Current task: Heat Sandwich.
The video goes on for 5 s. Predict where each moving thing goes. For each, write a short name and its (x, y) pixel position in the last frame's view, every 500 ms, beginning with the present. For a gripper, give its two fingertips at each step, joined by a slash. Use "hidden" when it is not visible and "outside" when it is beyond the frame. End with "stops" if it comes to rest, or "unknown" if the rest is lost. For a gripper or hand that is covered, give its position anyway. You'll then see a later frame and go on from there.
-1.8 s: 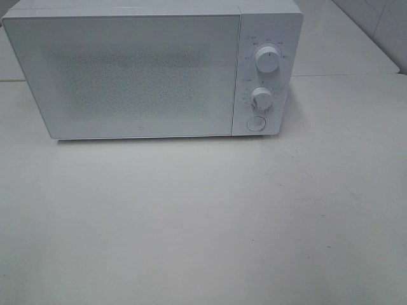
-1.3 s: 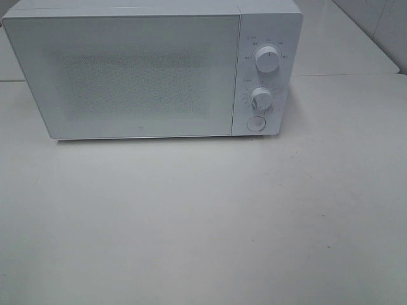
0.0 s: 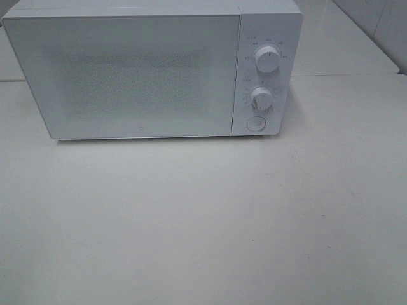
black robot gripper: outside outside outside outside outside outside (396, 93)/(400, 81) (379, 96)/(384, 85) (364, 98)/(371, 86) (283, 119)/(288, 111) (255, 131)/(261, 125)

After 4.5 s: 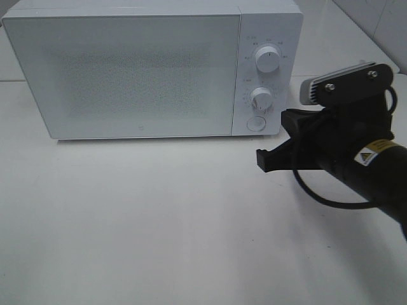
black robot gripper: (283, 119)/(288, 111) (255, 131)/(261, 125) (254, 131)/(260, 127) (255, 129)/(260, 126) (254, 126)/(259, 124) (257, 124)/(263, 122) (254, 126)/(259, 124) (255, 126)/(260, 124) (255, 124)/(260, 124) (255, 123)/(259, 125) (256, 121)/(259, 123)

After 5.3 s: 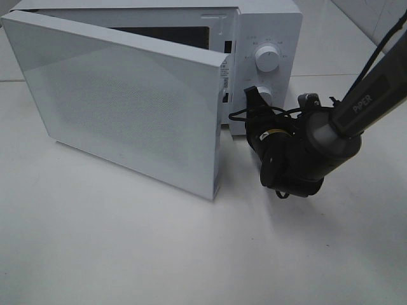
white microwave door: (122, 100) (85, 135) (75, 140) stops
black robot gripper: (256, 121)/(259, 123) (256, 121)/(259, 123) (255, 121)/(259, 123) (264, 122)/(268, 124) (291, 122)/(296, 125) (325, 115)/(330, 117) (325, 107)/(329, 108) (301, 112)/(311, 103) (321, 124)/(342, 105) (337, 166)/(347, 127) (331, 170)/(337, 121)

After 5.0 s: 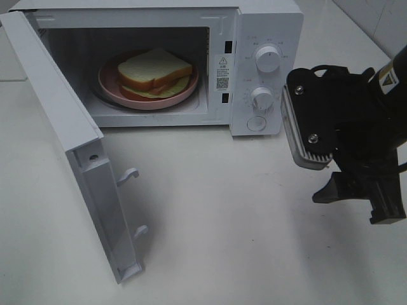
black robot gripper: (331, 170)/(337, 121) (311, 165)/(304, 113) (278, 155)/(265, 106) (241, 142)/(229, 98) (206, 127)/(195, 87) (176, 115)/(168, 80) (165, 108)/(160, 76) (162, 104)/(158, 74) (156, 102)/(154, 72) (152, 96)/(152, 70) (151, 97)/(152, 76)

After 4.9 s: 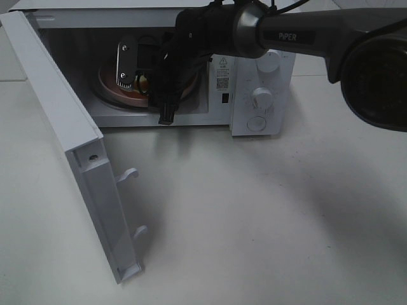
pink plate: (149, 79) (148, 78) (148, 77) (153, 77) (156, 78) (157, 82) (157, 85) (152, 95) (142, 94) (155, 117) (202, 140)
sandwich: (155, 72) (154, 72) (154, 71) (158, 71) (160, 72) (161, 76) (162, 79) (158, 87) (148, 85) (159, 106) (208, 129)
black robot gripper: (151, 97)/(152, 74) (150, 99)/(152, 84) (150, 99)/(151, 91) (151, 100)/(152, 93) (152, 102)/(153, 96) (153, 106)/(154, 100) (155, 110)/(155, 104) (158, 122)/(156, 115) (160, 127)/(157, 119) (180, 155)/(177, 145) (233, 179)/(229, 168)

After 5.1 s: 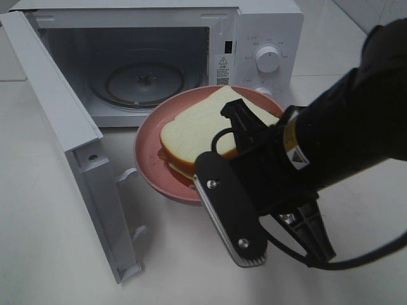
pink plate: (212, 145) (279, 135) (346, 125) (391, 133) (402, 167) (406, 185) stops
sandwich: (219, 133) (286, 125) (353, 116) (396, 125) (404, 161) (406, 179) stops
black robot gripper: (245, 183)/(241, 172) (306, 170)/(304, 159) (367, 157)/(368, 147) (403, 153)/(406, 144) (403, 163)/(406, 155) (391, 166)/(402, 158) outside outside outside outside outside

